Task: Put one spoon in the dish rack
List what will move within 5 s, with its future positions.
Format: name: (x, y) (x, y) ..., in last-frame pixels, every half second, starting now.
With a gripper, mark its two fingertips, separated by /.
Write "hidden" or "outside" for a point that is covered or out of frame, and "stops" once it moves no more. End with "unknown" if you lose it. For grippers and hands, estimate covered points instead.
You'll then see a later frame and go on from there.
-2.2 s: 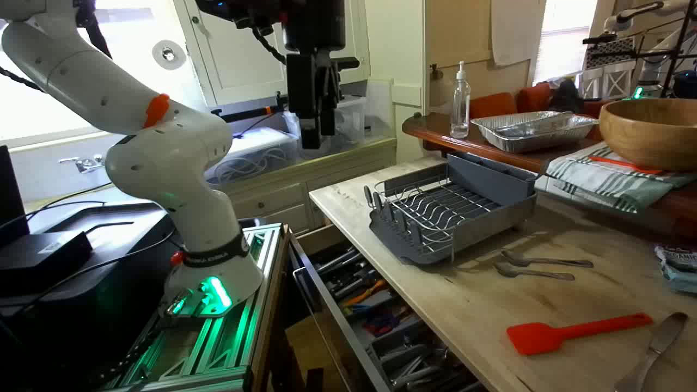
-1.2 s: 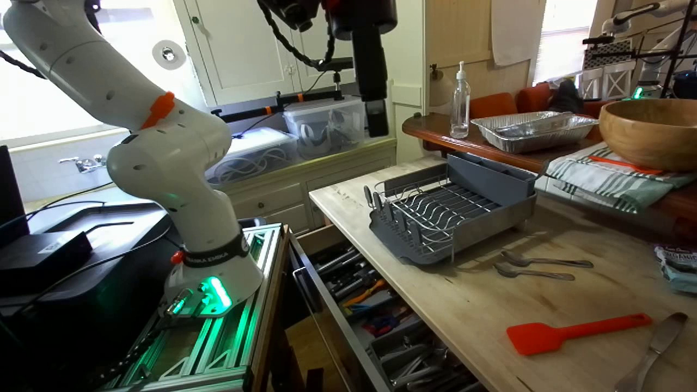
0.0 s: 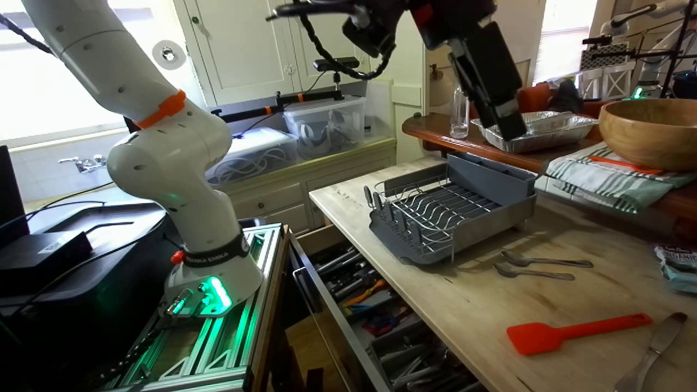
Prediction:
gripper: (517, 137)/(493, 128) (566, 178)/(548, 147) (566, 174)/(549, 142) (565, 172)/(547, 140) (538, 171)/(514, 145) (534, 201)/(506, 176) (555, 210)/(528, 184) (554, 212)/(539, 183) (543, 224)/(548, 196) (532, 243)/(539, 216) (532, 250)/(539, 223)

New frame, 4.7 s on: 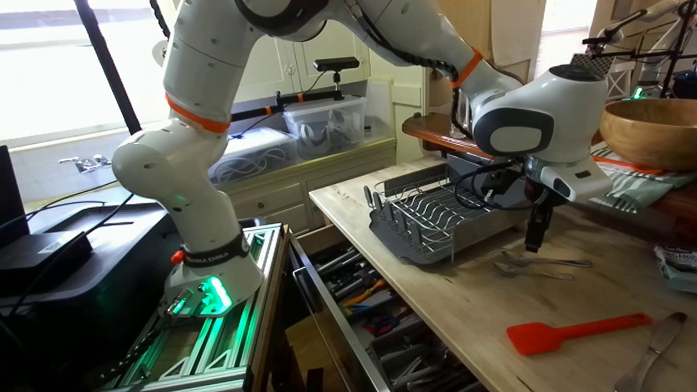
metal spoon: (531, 272) (531, 272) (531, 272) (531, 272) (531, 272) (531, 272) (531, 272) (531, 272) (528, 268) (531, 252) (525, 222)
gripper: (532, 251)/(539, 223) (530, 250)/(537, 223) (515, 259)/(522, 233) (514, 274)/(521, 247) (524, 286)/(530, 257) (538, 287)/(541, 257) (545, 284)/(546, 265) (546, 279)/(546, 274) (541, 277)/(541, 276) (551, 269)/(550, 267) (542, 227)/(541, 226)

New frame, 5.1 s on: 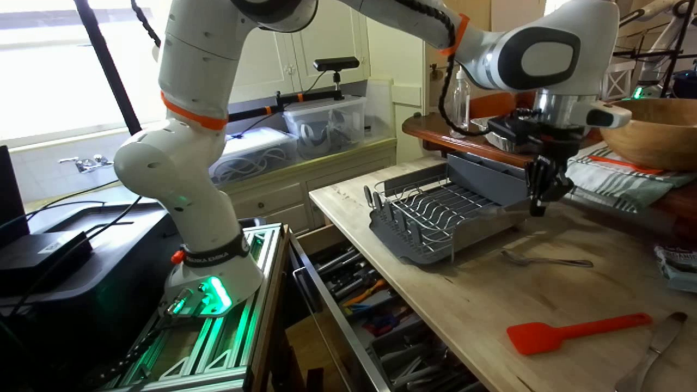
metal spoon: (523, 211) (501, 176) (490, 158) (480, 142) (485, 150) (496, 148) (502, 149) (504, 153) (500, 158) (499, 162) (499, 164)
gripper: (537, 218)/(537, 217) (516, 181)/(515, 180) (500, 152)/(499, 152) (491, 145)/(490, 145) (493, 154)/(492, 154) (501, 155)/(500, 155) (509, 154)/(507, 154) (509, 156)/(507, 157) (504, 158)/(503, 158) (502, 161)/(501, 161) (502, 164)/(501, 165)

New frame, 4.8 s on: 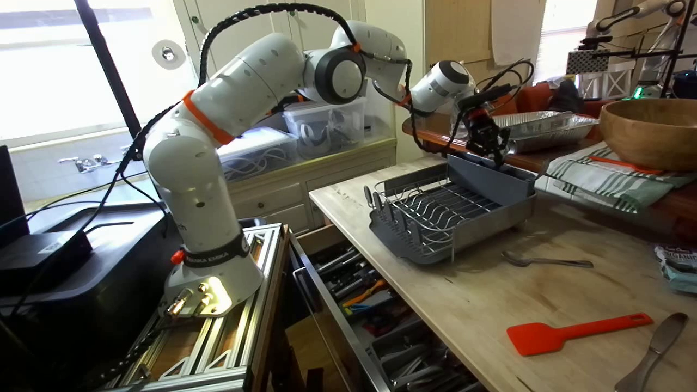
gripper: (503, 163)/(502, 163) (499, 163)/(498, 163) (495, 162)/(494, 162) (494, 165)/(493, 165) (498, 163)/(493, 165) (507, 155)/(487, 164) (510, 151)/(482, 162) (504, 150)/(475, 162) (498, 145)/(468, 156) (494, 132)/(465, 140) (496, 128)/(471, 131)

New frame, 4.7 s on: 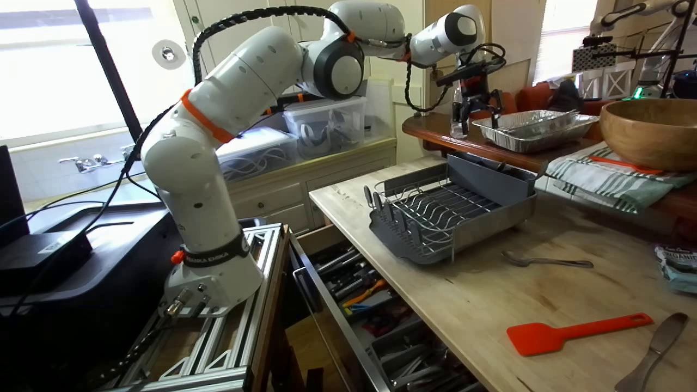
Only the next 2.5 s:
gripper: (495, 128)/(468, 135) (497, 129)/(475, 130) (497, 139)/(475, 136) (486, 147)/(466, 142) (473, 149)/(453, 141) (470, 154)/(450, 145)

